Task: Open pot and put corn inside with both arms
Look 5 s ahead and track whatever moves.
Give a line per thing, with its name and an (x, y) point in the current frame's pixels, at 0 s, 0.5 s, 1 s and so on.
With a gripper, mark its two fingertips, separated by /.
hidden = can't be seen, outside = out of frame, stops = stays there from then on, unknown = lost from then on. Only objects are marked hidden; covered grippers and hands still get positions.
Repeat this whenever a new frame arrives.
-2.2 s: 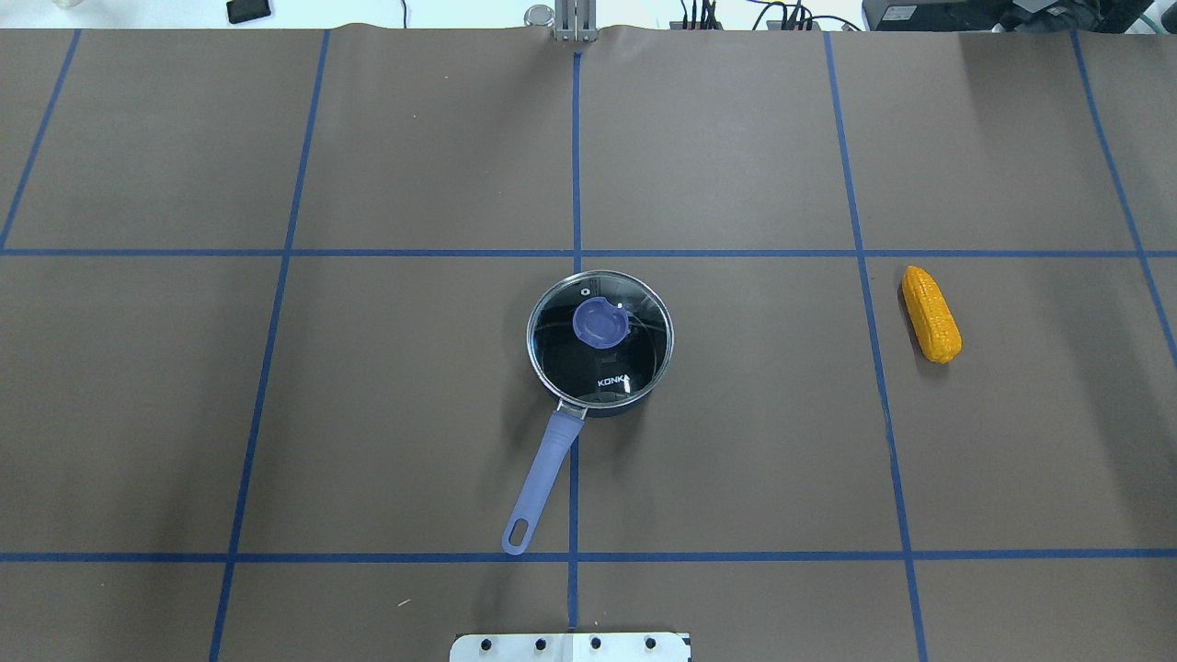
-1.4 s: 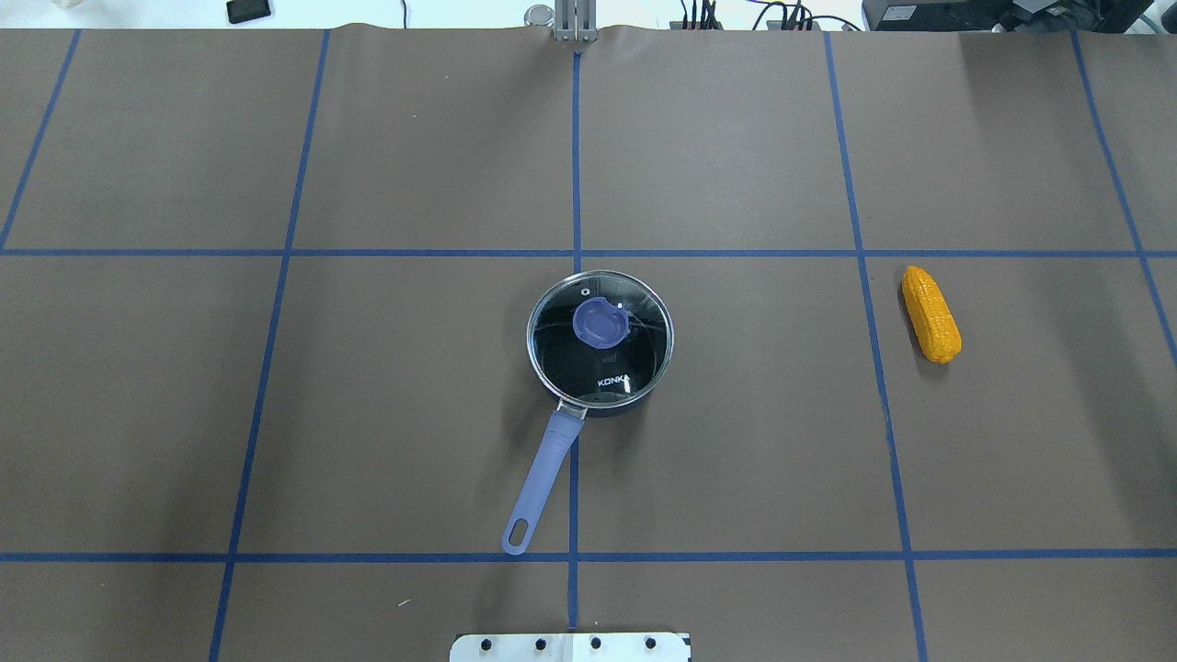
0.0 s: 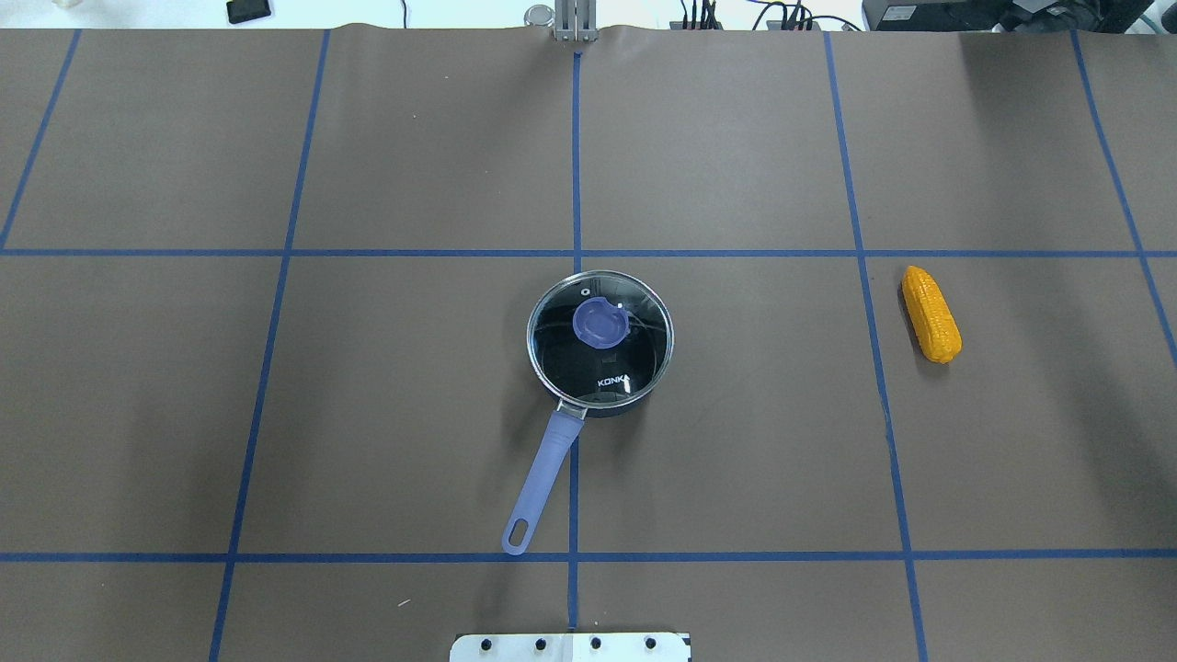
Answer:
robot's left gripper: outside outside outside/(27, 184) (165, 188)/(235, 202) (348, 228)/(419, 250) (492, 262)/(568, 275) (560, 283)/(638, 284) (576, 320)/(653, 318) (574, 325)/(649, 322) (571, 326)/(644, 324) (580, 323)/(633, 322)
robot's right gripper: outside outside (1100, 181)/(1173, 168) (1070, 184)/(1142, 172) stops

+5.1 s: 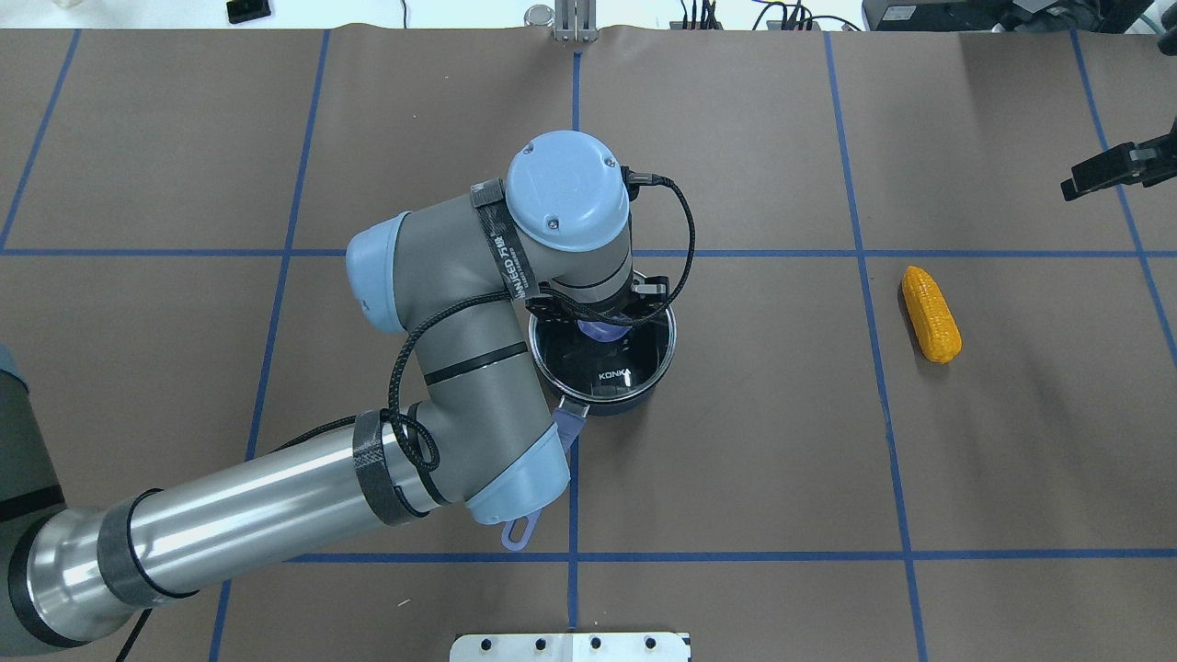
glass lid with blue knob: (603, 333) (529, 336) (423, 319) (265, 275) (159, 302) (134, 334) (133, 340) (139, 341) stops
robot's left gripper: (580, 320)/(633, 319) (548, 325)/(606, 327) (402, 300)/(457, 318) (231, 250)/(279, 279) (128, 278)/(166, 308) (106, 313)/(141, 341) (105, 321)/(139, 348) (109, 320)/(143, 348) (101, 309)/(148, 349) (60, 273)/(110, 310) outside
robot's right gripper: (1068, 192)/(1140, 178) (1068, 192)/(1140, 178) (1067, 192)/(1139, 179) (1063, 195)/(1136, 181) (1061, 198)/(1133, 185) (1059, 200)/(1131, 186) (1057, 201)/(1130, 187) (1054, 202)/(1126, 187) (1052, 202)/(1123, 188) (1048, 203)/(1120, 190) (1019, 214)/(1088, 205)

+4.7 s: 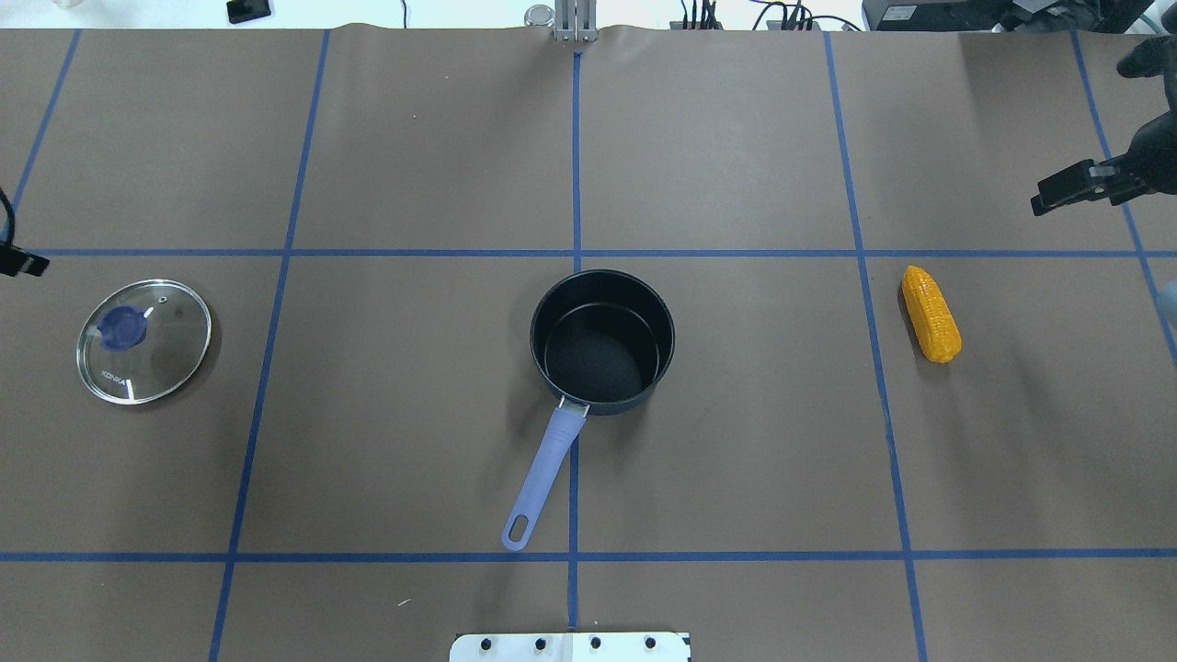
yellow corn cob: (931, 314) (931, 314) (931, 314) (931, 314) (931, 314) (924, 311) (866, 276) (762, 253) (661, 287) (608, 336) (601, 344)
robot's left gripper: outside/(38, 269) outside outside stops
robot's right gripper: (1036, 208)/(1107, 197) (1003, 226)/(1071, 216) (942, 267)/(1009, 259) (885, 301)/(946, 295) (895, 310)/(954, 304) (903, 307)/(931, 304) (841, 272)/(866, 269) (748, 231)/(778, 234) (631, 270)/(661, 279) (599, 321)/(628, 328) (600, 328)/(629, 334)

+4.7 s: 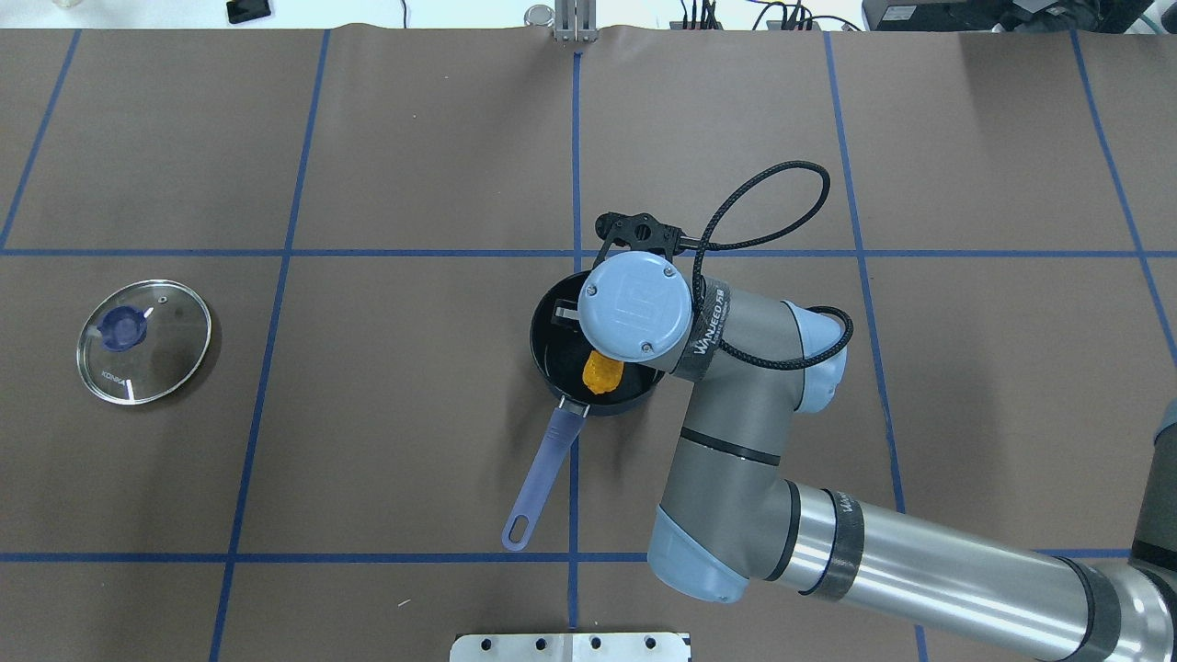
robot's right gripper: (599, 327)/(628, 333) (592, 325)/(637, 334) (588, 286)/(660, 301) (709, 180)/(783, 186) (971, 127)/(1044, 110) outside outside outside outside stops

